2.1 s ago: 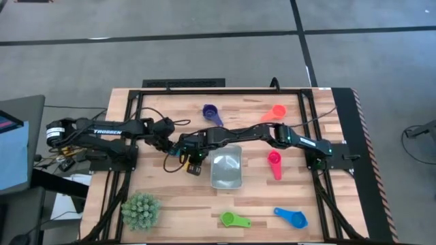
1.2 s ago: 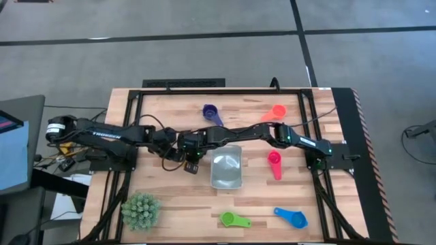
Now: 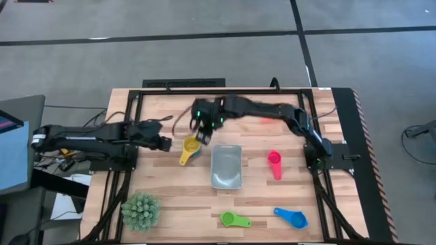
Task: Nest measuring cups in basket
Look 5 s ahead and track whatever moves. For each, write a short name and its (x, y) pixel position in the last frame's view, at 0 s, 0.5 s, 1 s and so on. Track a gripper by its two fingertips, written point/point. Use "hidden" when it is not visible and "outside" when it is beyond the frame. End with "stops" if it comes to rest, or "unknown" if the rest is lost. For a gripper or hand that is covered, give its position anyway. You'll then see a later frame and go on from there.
purple measuring cup: (212, 114) (213, 116) (213, 116) (212, 117) (211, 120) (210, 122) (212, 124) (212, 125) (210, 125) stops
robot's left gripper: (173, 144)/(173, 144) (171, 136)/(171, 136) (169, 135)/(172, 135) (168, 131)/(172, 131) (170, 131)/(173, 131) (170, 134)/(174, 134) stops
robot's right gripper: (201, 132)/(205, 126) (211, 109)/(216, 107) (214, 116)/(220, 112) (216, 112)/(219, 110) (217, 112)/(217, 112) (213, 118)/(214, 118) (219, 126)/(224, 121) (218, 131)/(222, 123) (217, 131)/(222, 124) (216, 142)/(219, 135) (210, 121)/(214, 114)

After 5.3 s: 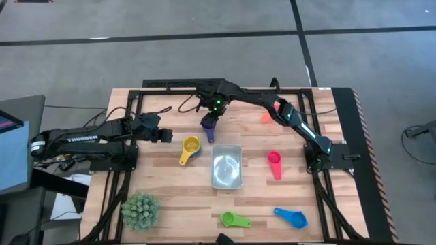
purple measuring cup: (209, 129) (209, 129) (219, 127) (222, 125) (223, 124) (220, 121) (213, 114) (189, 134) (190, 143) (191, 149) (191, 149)
robot's left gripper: (170, 135)/(173, 136) (170, 135)/(173, 135) (170, 135)/(173, 135) (170, 135)/(173, 135) (169, 134)/(173, 134) (169, 134)/(173, 134) (170, 133)/(174, 133) (169, 125)/(172, 126) (169, 125)/(171, 127) (169, 126)/(172, 129) (168, 130)/(170, 132)
robot's right gripper: (211, 121)/(215, 117) (213, 119)/(214, 118) (223, 117)/(223, 117) (228, 113)/(230, 111) (226, 116)/(229, 111) (228, 117)/(228, 116) (217, 108)/(217, 107) (198, 126)/(198, 126) (198, 144)/(199, 144) (196, 146)/(200, 147) (198, 144)/(204, 143)

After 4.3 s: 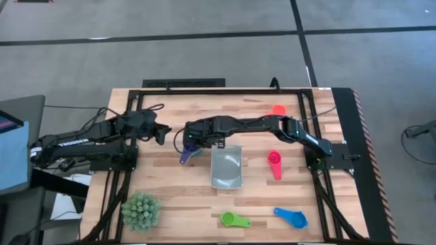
coral measuring cup: (275, 113) (275, 113) (275, 113) (275, 113) (275, 113) (275, 113) (275, 113) (272, 114) (260, 115) (226, 125) (197, 139)
robot's left gripper: (169, 126)/(172, 128) (168, 128)/(171, 130) (167, 130)/(170, 132) (167, 128)/(169, 130) (166, 118)/(169, 119) (174, 120)/(177, 121) (172, 117)/(175, 118) (173, 120)/(176, 121) (175, 123)/(178, 124) (175, 125)/(178, 126) (171, 121)/(174, 122)
robot's right gripper: (197, 144)/(199, 144) (196, 147)/(201, 148) (222, 142)/(227, 139) (235, 144)/(238, 143) (268, 129)/(271, 129) (284, 109)/(287, 109) (281, 111)/(288, 112) (279, 113)/(283, 113) (270, 110)/(270, 110) (236, 118)/(236, 118) (204, 134)/(205, 134)

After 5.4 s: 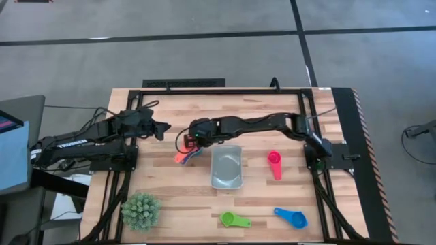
coral measuring cup: (186, 150) (191, 152) (194, 152) (195, 152) stops
robot's left gripper: (168, 124)/(171, 125) (168, 124)/(171, 125) (168, 123)/(170, 125) (169, 142)/(171, 144) (181, 155)/(183, 156) (187, 159)/(189, 160) (190, 157)/(191, 158) (185, 156)/(187, 157) (191, 158)/(193, 159) (188, 157)/(190, 158) (181, 144)/(183, 145)
robot's right gripper: (195, 143)/(196, 143) (199, 145)/(201, 144) (201, 145)/(204, 144) (204, 136)/(207, 135) (209, 140)/(210, 138) (203, 142)/(204, 140) (207, 137)/(208, 135) (205, 142)/(206, 140) (204, 142)/(205, 140) (205, 136)/(206, 134) (221, 131)/(223, 129)

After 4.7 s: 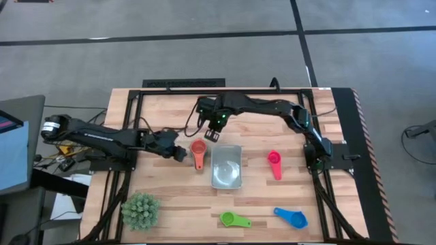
blue measuring cup: (292, 218) (292, 218) (292, 218) (292, 218) (292, 218) (292, 218) (284, 214) (270, 209) (234, 157) (227, 142) (219, 137)
robot's left gripper: (186, 153)/(188, 154) (181, 139)/(182, 140) (180, 133)/(182, 135) (182, 132)/(183, 134) (184, 126)/(185, 128) (184, 131)/(186, 132) (185, 131)/(186, 133) (187, 146)/(187, 147) (188, 145)/(187, 149) (195, 133)/(196, 136) (210, 129)/(213, 131)
robot's right gripper: (212, 130)/(213, 128) (232, 141)/(233, 139) (266, 180)/(269, 179) (293, 206)/(299, 200) (308, 218)/(312, 214) (303, 220)/(307, 216) (303, 220)/(304, 218) (281, 202)/(281, 202) (243, 155)/(243, 155) (233, 139)/(233, 139) (225, 130)/(225, 130)

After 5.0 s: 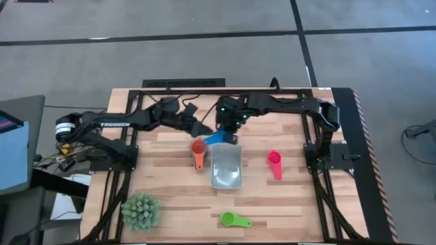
blue measuring cup: (219, 137) (216, 129) (215, 125) (205, 107) (195, 90) (196, 116) (197, 143) (197, 156) (199, 156) (202, 154) (204, 152)
robot's left gripper: (210, 129)/(213, 131) (209, 134)/(210, 136) (209, 134)/(209, 134) (194, 106)/(194, 106) (191, 103)/(191, 103) (191, 116)/(192, 118) (176, 122)/(178, 124) (175, 126)/(177, 129) (174, 125)/(176, 127) (173, 122)/(176, 125) (173, 121)/(175, 123)
robot's right gripper: (225, 130)/(225, 130) (218, 122)/(218, 122) (217, 117)/(217, 116) (208, 91)/(214, 87) (200, 88)/(204, 86) (201, 97)/(201, 96) (201, 132)/(201, 132) (199, 145)/(199, 145) (201, 146)/(201, 145) stops

